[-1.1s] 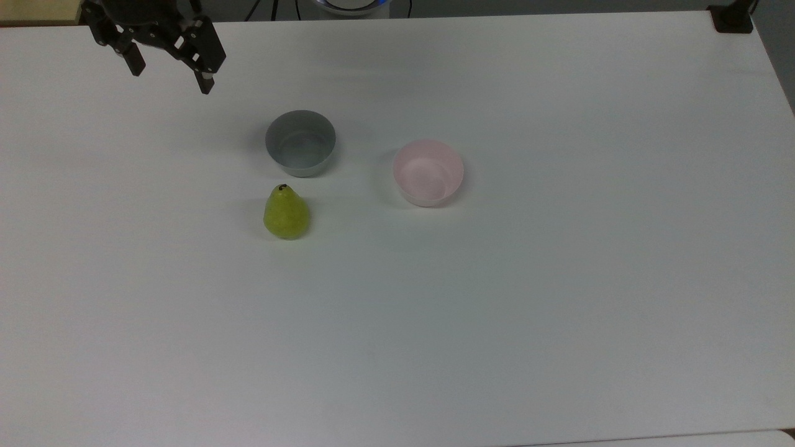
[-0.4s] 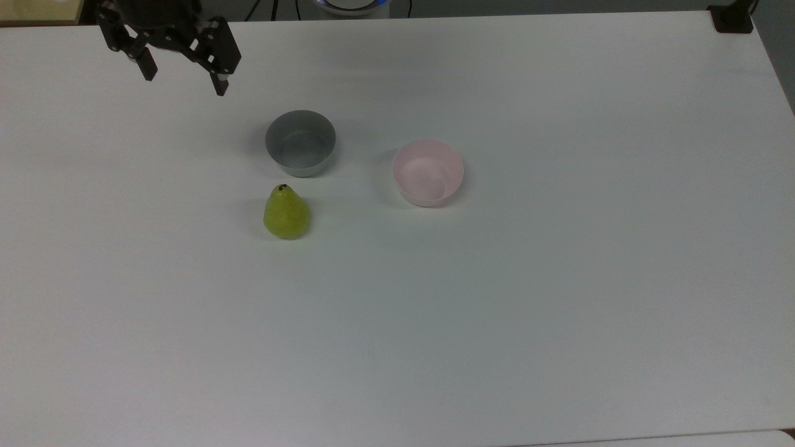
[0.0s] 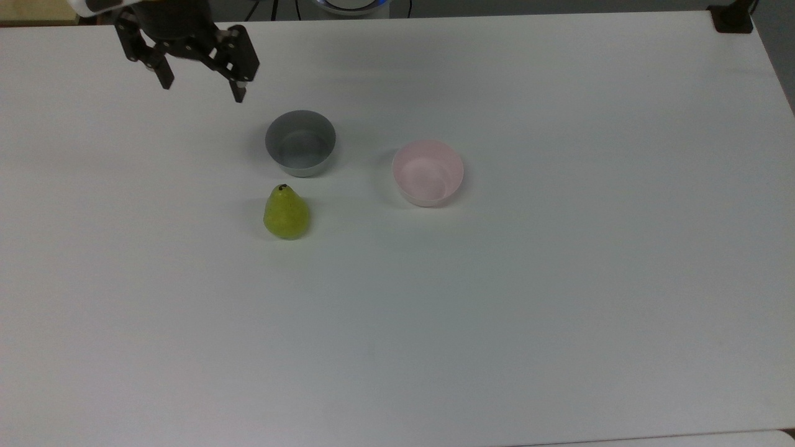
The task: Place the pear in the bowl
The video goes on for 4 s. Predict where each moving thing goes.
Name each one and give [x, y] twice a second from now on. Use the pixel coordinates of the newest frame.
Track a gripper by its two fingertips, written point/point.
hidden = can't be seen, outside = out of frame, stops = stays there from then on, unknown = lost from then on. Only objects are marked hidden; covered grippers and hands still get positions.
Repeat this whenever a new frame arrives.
green pear: [286, 214] [286, 214] [286, 214] [286, 214] [281, 215] [289, 193] [359, 168] [434, 172] [438, 180]
gripper: [177, 87]/[242, 99] [241, 153]/[304, 161] [255, 198]/[313, 200] [253, 211]/[308, 210] [262, 214]/[299, 213] [252, 196]/[291, 196] [344, 169]/[383, 165] [427, 175]/[462, 167] [419, 184]/[461, 175]

